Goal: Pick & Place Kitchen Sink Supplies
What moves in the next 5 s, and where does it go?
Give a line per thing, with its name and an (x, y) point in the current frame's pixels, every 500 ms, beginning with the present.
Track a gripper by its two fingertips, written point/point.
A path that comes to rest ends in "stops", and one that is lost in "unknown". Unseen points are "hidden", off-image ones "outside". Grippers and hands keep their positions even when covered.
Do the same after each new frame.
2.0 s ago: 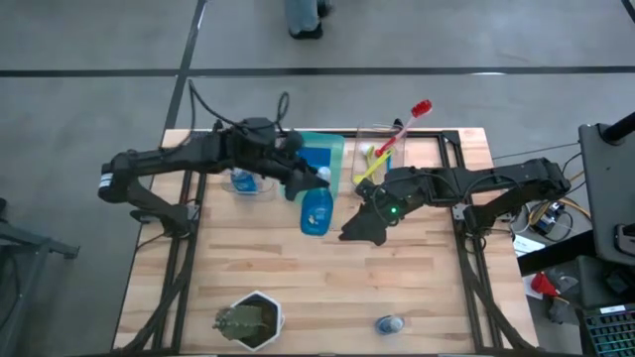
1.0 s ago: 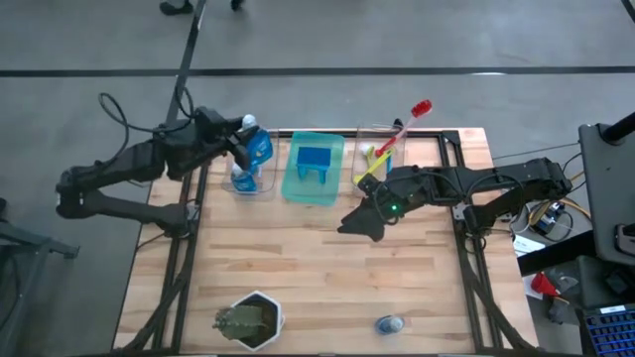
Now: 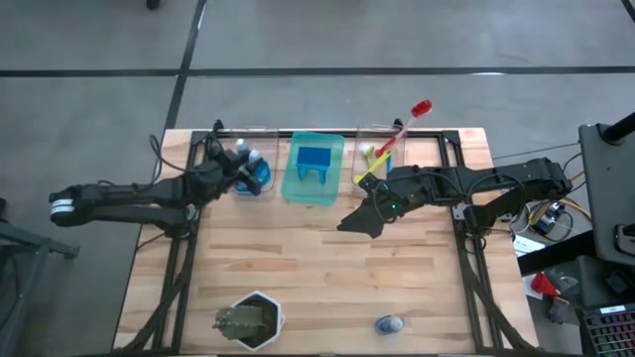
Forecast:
robot's left gripper: (255, 151)/(261, 156) (254, 161)/(260, 165) (254, 165)/(260, 170) (255, 162)/(265, 171) (252, 145)/(262, 155) (250, 138)/(251, 150) (236, 127)/(229, 132) (231, 118)/(222, 121) (226, 107)/(216, 110) (239, 110)/(232, 112) (241, 109)/(234, 110)
robot's right gripper: (338, 229)/(341, 223) (338, 228)/(341, 223) (338, 228)/(341, 223) (338, 229)/(342, 223) (339, 230)/(342, 223) (369, 266)/(373, 255) (388, 274)/(386, 258) (422, 303)/(416, 286) (428, 321)/(419, 297) (409, 333)/(401, 309) (393, 338)/(386, 317)

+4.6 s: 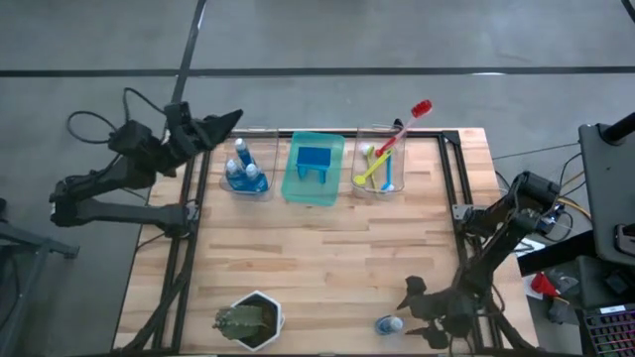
blue dish soap bottle: (389, 324) (389, 318) (388, 313) (382, 285) (368, 239) (345, 224) (319, 209) (312, 199) (312, 196) (312, 196) (309, 188)
robot's left gripper: (241, 110)/(234, 112) (241, 108)/(234, 110) (251, 113)/(244, 114) (264, 113)/(258, 117) (282, 114)/(279, 118) (316, 145)/(316, 149) (320, 160)/(318, 164) (317, 164)/(316, 170) (317, 167)/(317, 171) (321, 167)/(321, 169) (318, 159)/(317, 161)
robot's right gripper: (406, 335)/(398, 311) (392, 337)/(386, 317) (389, 330)/(387, 320) (382, 297)/(380, 288) (365, 244)/(366, 241) (345, 234)/(345, 232) (317, 221)/(319, 218) (310, 211)/(312, 209) (310, 208)/(312, 205) stops

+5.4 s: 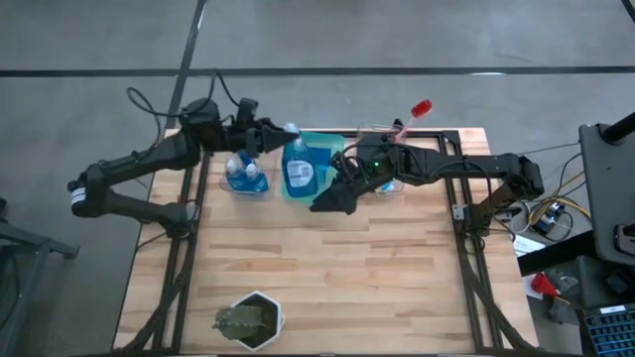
blue dish soap bottle: (299, 165) (269, 136) (261, 130) (257, 131) (259, 143) (258, 155) stops
robot's left gripper: (300, 133)/(299, 135) (266, 108)/(270, 111) (252, 99)/(259, 104) (255, 106)/(262, 110) (256, 122)/(263, 127) (255, 133)/(261, 138) (259, 136)/(266, 142) (258, 134)/(264, 140) (247, 118)/(252, 124) (242, 138)/(242, 138) (255, 168)/(255, 168)
robot's right gripper: (311, 209)/(313, 203) (311, 210)/(314, 203) (311, 210)/(314, 203) (312, 211)/(315, 204) (314, 212)/(317, 206) (314, 212)/(318, 206) (314, 211)/(318, 206) (314, 211)/(318, 206) (312, 204)/(316, 199) (309, 178)/(309, 178) (304, 188)/(304, 188)

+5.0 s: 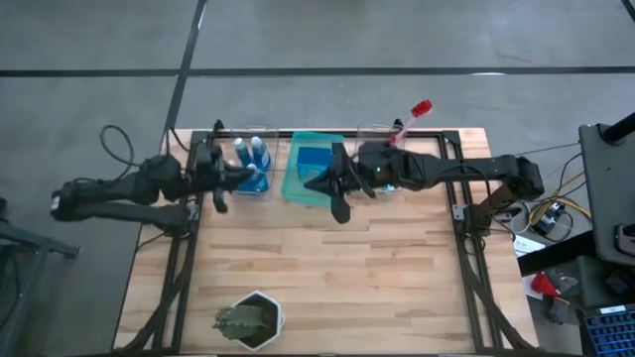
robot's left gripper: (255, 168)/(255, 168) (239, 181)/(239, 181) (231, 184)/(231, 184) (235, 186)/(235, 186) (234, 189)/(234, 189) (243, 197)/(243, 197) (250, 202)/(250, 203) stops
robot's right gripper: (304, 188)/(304, 188) (332, 189)/(332, 189) (377, 193)/(377, 193) (394, 203)/(394, 203) (399, 209)/(399, 209) (409, 212)/(409, 212) (404, 220)/(404, 220) stops

